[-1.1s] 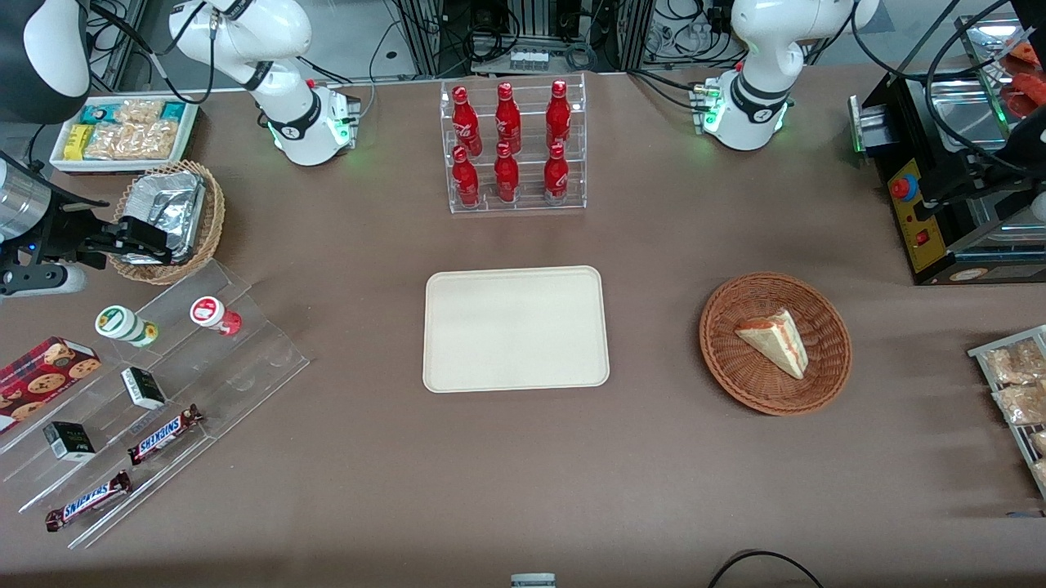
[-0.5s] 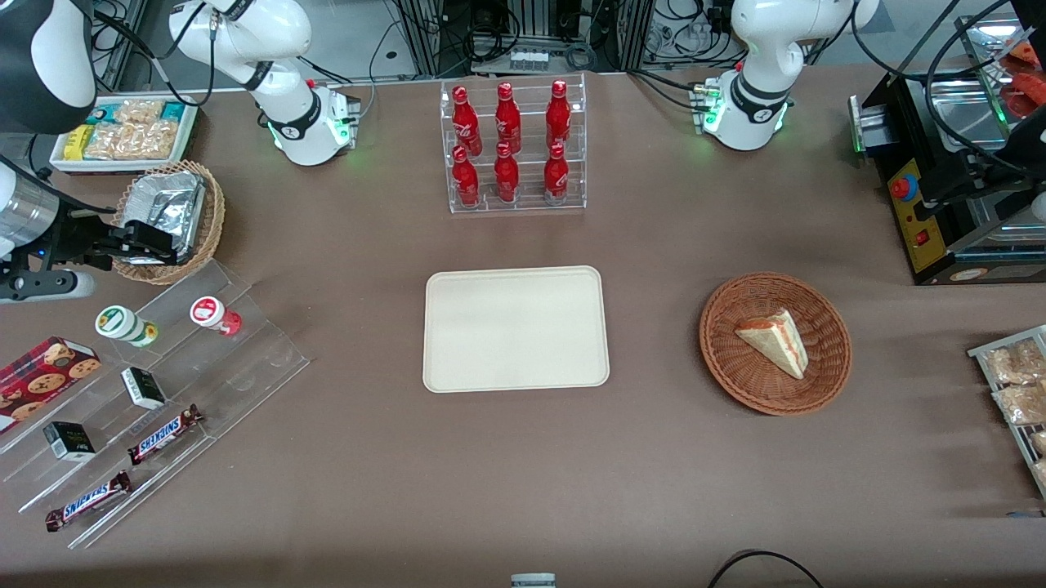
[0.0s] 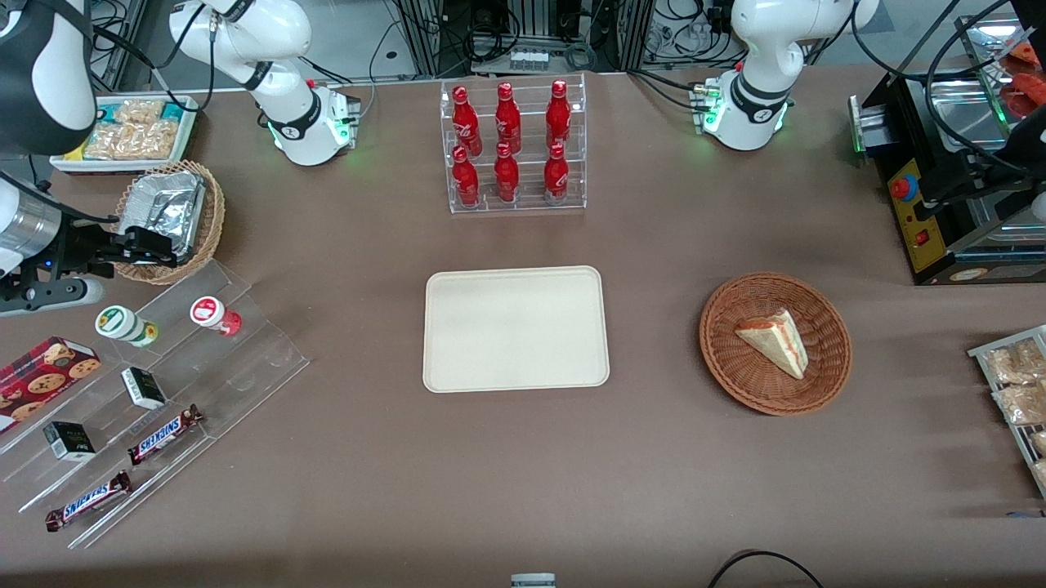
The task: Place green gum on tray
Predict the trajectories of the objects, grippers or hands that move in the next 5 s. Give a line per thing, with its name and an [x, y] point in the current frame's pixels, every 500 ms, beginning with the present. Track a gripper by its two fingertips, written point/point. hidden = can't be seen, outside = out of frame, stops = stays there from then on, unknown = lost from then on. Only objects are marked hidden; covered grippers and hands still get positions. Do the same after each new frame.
green-lidded gum container: [126, 327] [126, 327] [126, 327] [126, 327] [126, 327] [126, 327] [126, 327] [126, 329] [149, 330] [205, 331] [288, 325]
gripper: [115, 272]/[173, 263] [91, 296]/[148, 272] [60, 322]/[113, 289] [61, 337]/[108, 301] [79, 341]/[122, 306] [93, 346]/[135, 312] [99, 345]/[137, 312] [109, 340]/[134, 318] [115, 341]/[142, 318] [176, 340]/[204, 322] [266, 328]/[296, 316]

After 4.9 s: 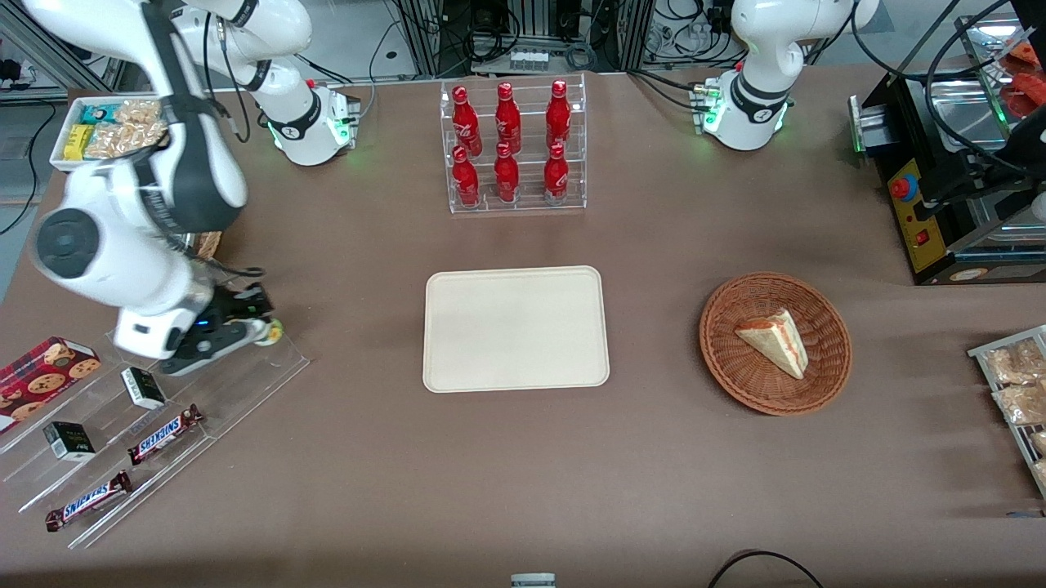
green-lidded gum container: [258, 328] [317, 322] hidden hidden hidden hidden hidden hidden hidden hidden hidden
gripper: [240, 334]/[270, 320] [334, 318]/[365, 309] [417, 320]/[447, 318] [465, 323]/[493, 323] [490, 322]/[517, 323] [500, 324]/[527, 325] [493, 325]/[531, 328] [491, 328]/[534, 329] [486, 323]/[531, 325] [440, 315]/[489, 313] [379, 326]/[431, 325]

